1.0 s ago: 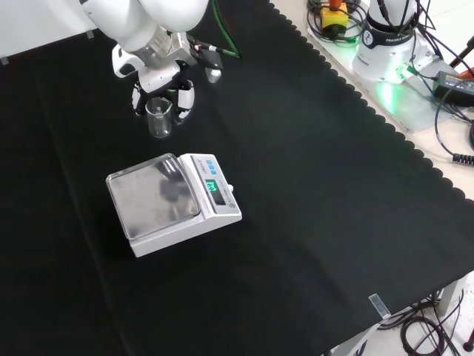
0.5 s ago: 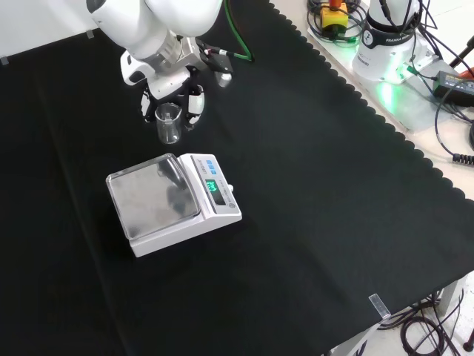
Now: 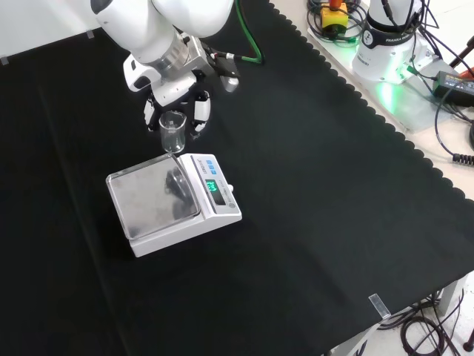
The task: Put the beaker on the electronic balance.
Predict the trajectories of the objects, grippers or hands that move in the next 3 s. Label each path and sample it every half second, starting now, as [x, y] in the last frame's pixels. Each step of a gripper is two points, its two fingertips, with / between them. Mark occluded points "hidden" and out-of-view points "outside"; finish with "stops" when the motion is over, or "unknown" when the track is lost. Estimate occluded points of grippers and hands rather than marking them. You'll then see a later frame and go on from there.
clear glass beaker: [173, 132] [173, 152] [168, 177] [162, 194] [159, 200] [158, 204] [166, 202]
robot gripper: [156, 128]/[190, 134] [154, 149]/[190, 154] [149, 181]/[185, 180] [142, 198]/[180, 197] [134, 205]/[178, 204] [125, 207]/[178, 208] [114, 190]/[191, 199]

